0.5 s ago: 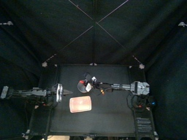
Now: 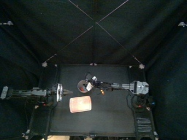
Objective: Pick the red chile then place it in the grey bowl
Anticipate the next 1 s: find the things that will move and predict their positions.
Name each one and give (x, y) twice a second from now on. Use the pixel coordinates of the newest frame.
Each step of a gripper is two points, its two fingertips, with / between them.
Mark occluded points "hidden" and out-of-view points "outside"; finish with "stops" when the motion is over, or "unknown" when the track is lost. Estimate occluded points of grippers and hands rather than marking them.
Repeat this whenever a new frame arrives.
right gripper: (83, 85)/(86, 79) (89, 91)/(90, 84) (103, 96)/(103, 90)

